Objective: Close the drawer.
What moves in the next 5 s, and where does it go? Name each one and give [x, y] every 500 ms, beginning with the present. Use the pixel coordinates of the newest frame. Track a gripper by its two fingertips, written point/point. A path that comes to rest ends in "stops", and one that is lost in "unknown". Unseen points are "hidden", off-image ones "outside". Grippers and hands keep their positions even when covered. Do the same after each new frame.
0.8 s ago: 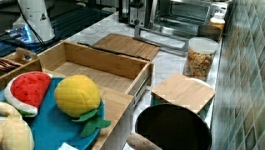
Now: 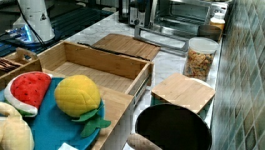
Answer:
wooden drawer with black handle: [99, 70] [99, 70] [99, 70] [99, 70] [99, 70] [99, 70] [96, 72] [90, 77] [83, 83] [80, 86] [80, 86]
black robot gripper: outside outside [119, 39]/[121, 39] [121, 42]/[123, 42] [125, 47]/[127, 47] [120, 51]/[122, 51] [114, 58]/[116, 57] [106, 66]/[108, 65] [92, 77]/[94, 75] [86, 81]/[88, 80] [86, 82]/[88, 80]

